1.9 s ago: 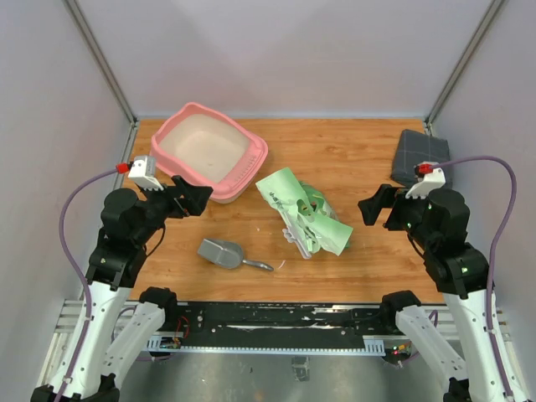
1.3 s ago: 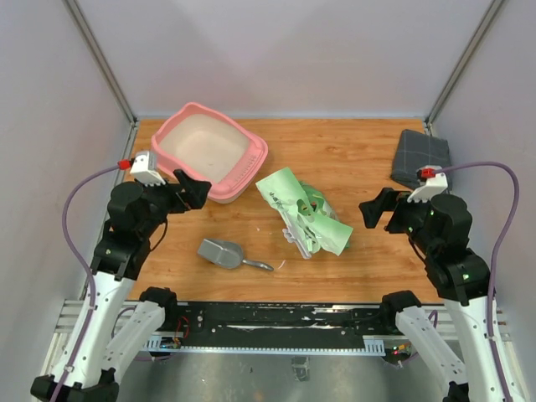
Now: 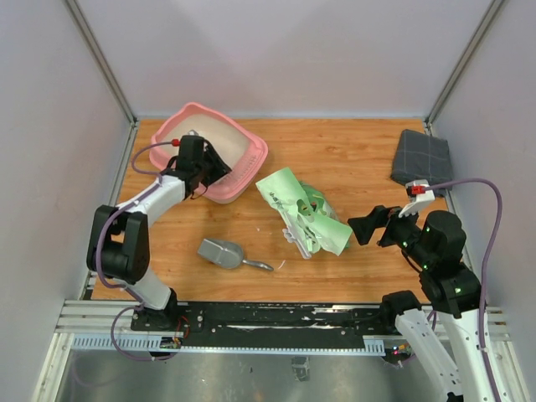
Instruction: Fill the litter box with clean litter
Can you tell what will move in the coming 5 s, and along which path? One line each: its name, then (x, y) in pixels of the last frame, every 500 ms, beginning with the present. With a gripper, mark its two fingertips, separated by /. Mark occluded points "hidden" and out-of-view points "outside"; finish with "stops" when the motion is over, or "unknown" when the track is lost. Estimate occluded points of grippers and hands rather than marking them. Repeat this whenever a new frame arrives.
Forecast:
pink litter box: (209, 152) (200, 167) (192, 181) (189, 183) (189, 183) (189, 183) (189, 183) (185, 184) (165, 186) stops
robot's left gripper: (220, 176)/(229, 169) (198, 193)/(209, 185) (163, 214)/(176, 200) (145, 220)/(160, 202) (158, 192)/(163, 188) (214, 189)/(218, 186) (240, 181)/(247, 179) (227, 193)/(236, 190) (208, 212)/(221, 207) (240, 168)/(254, 175) (250, 183)/(263, 180)
robot's right gripper: (349, 219)/(376, 214) (350, 220)/(377, 215) (345, 225)/(371, 219) (336, 232)/(360, 225) (318, 244)/(342, 233) (320, 240)/(345, 229) (321, 239)/(347, 227) (323, 240)/(349, 228) (325, 237)/(354, 232) (325, 232)/(353, 231) (301, 237)/(326, 217)

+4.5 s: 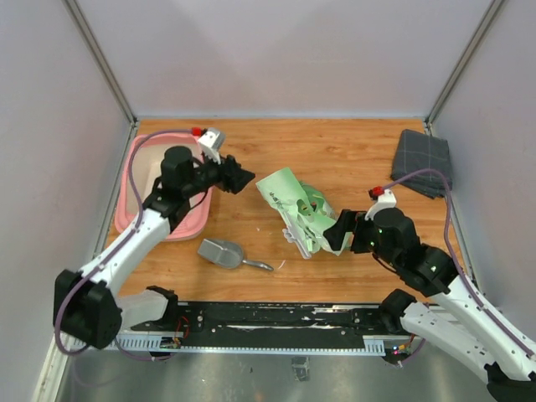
robot's left gripper: (241, 167)/(255, 175) (250, 183)/(263, 181) (251, 191)/(262, 185) (262, 194)/(268, 188) (260, 199)/(260, 199) (254, 199)/(254, 199) stops
robot's right gripper: (325, 232)/(352, 231) (300, 237)/(326, 217) (286, 242)/(307, 218) (283, 247)/(303, 222) (276, 249)/(294, 223) (281, 242)/(290, 228) (288, 238)/(296, 223) (291, 235)/(295, 227) stops

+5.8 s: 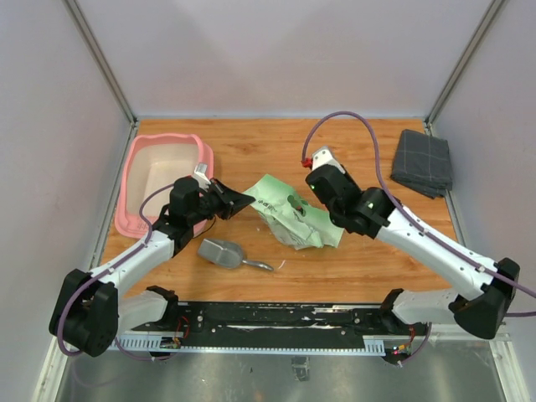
grey metal scoop: (232, 255) (232, 255) (232, 255) (232, 255) (232, 255) (232, 255) (232, 255) (232, 255) (232, 255) (232, 255) (256, 257)
robot's left gripper: (254, 199)/(254, 199) (254, 199)/(254, 199) (254, 199)/(254, 199) (253, 201)/(253, 201) (252, 202)/(253, 201) (250, 199)/(254, 195) (250, 196)/(254, 191) stops
robot's right gripper: (346, 191)/(353, 187) (396, 200)/(403, 199) (401, 217)/(408, 218) (399, 219)/(415, 221) (371, 197)/(400, 201) (333, 208)/(361, 200) (289, 265)/(307, 244) (253, 278)/(265, 253) (247, 276)/(257, 253) (252, 274)/(258, 258) (276, 272)/(279, 267)

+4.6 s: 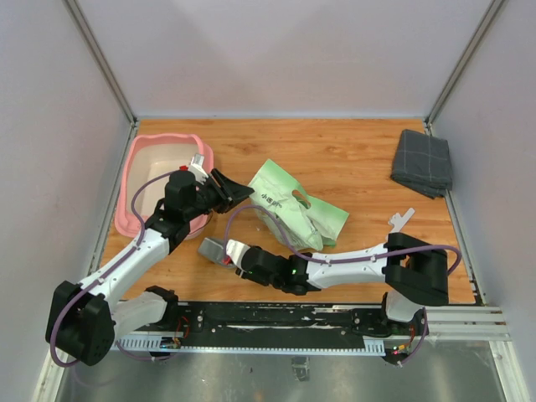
pink litter box: (165, 186) (165, 186) (165, 186) (165, 186) (165, 186) (165, 186) (165, 186) (165, 186) (165, 186) (165, 186) (190, 192)
green litter bag: (296, 208) (297, 207) (289, 210) (287, 213) (286, 214) (286, 214) (286, 214) (294, 209) (307, 200) (317, 194) (316, 196)
grey metal scoop: (231, 255) (265, 257) stops
robot's left gripper: (248, 195)/(253, 189) (248, 193)/(253, 187) (241, 180)/(247, 176) (234, 202)/(242, 199) (240, 216)/(245, 214) (244, 211)/(247, 209) (244, 211)/(248, 208) (246, 204)/(250, 201) (213, 173)/(227, 167) (194, 190)/(213, 183) (223, 195)/(236, 190)
robot's right gripper: (253, 270)/(257, 261) (285, 275)/(289, 270) (291, 275)/(309, 253) (303, 238)/(316, 226) (281, 243)/(301, 225) (282, 242)/(303, 223) (281, 241)/(303, 221) (295, 216)/(296, 215) (319, 196)/(320, 196) stops

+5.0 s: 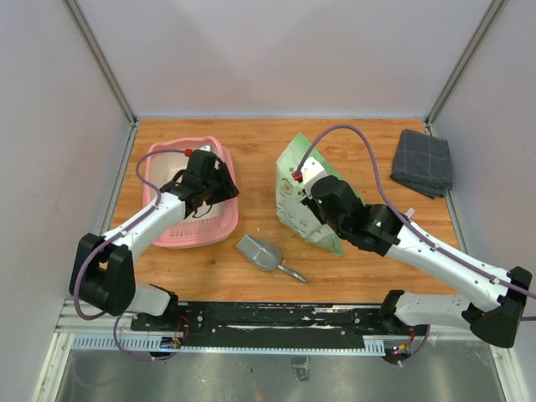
green litter bag: (316, 196) (301, 184) (275, 208) (272, 215) (269, 215) stops
robot's left gripper: (224, 195)/(237, 191) (223, 173)/(235, 167) (247, 193)/(256, 187) (247, 193)/(257, 188) (223, 197)/(234, 193) (226, 225)/(236, 221) stops
robot's right gripper: (318, 197)/(318, 197) (294, 178)/(295, 177) (282, 176)/(296, 166) (282, 212)/(293, 203) (257, 243)/(269, 231) (252, 247)/(266, 231) (245, 240)/(259, 225) (247, 235)/(260, 223) (245, 241)/(257, 228) (248, 239)/(259, 228) (244, 241)/(251, 234)

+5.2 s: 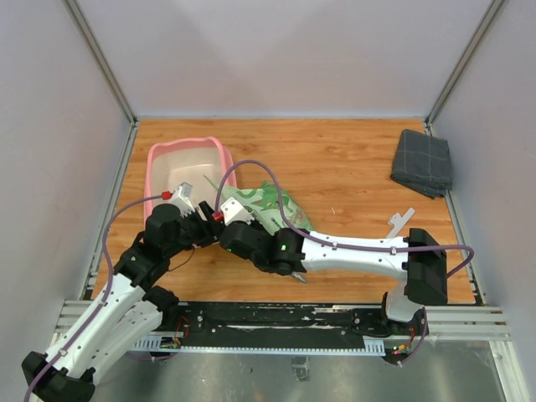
green litter bag: (267, 215) (264, 217) (262, 218) (263, 217) (263, 217) (263, 218) (264, 216) (263, 207) (269, 204) (273, 200) (273, 199)
robot's left gripper: (228, 228)/(238, 224) (233, 234)/(243, 230) (237, 234)/(245, 230) (237, 233)/(242, 231) (237, 234)/(241, 232) (237, 229)/(245, 225) (247, 231)/(250, 229) (248, 218)/(248, 218) (258, 211)/(258, 211) (264, 200)/(264, 200) (264, 199)/(264, 199)
robot's right gripper: (250, 236)/(253, 233) (254, 224)/(255, 224) (253, 230)/(257, 226) (247, 240)/(257, 231) (258, 226)/(258, 226) (264, 216)/(264, 216) (264, 215)/(264, 215) (273, 204)/(274, 204) (279, 206)/(286, 200) (303, 252)/(319, 237) (292, 280)/(307, 262)

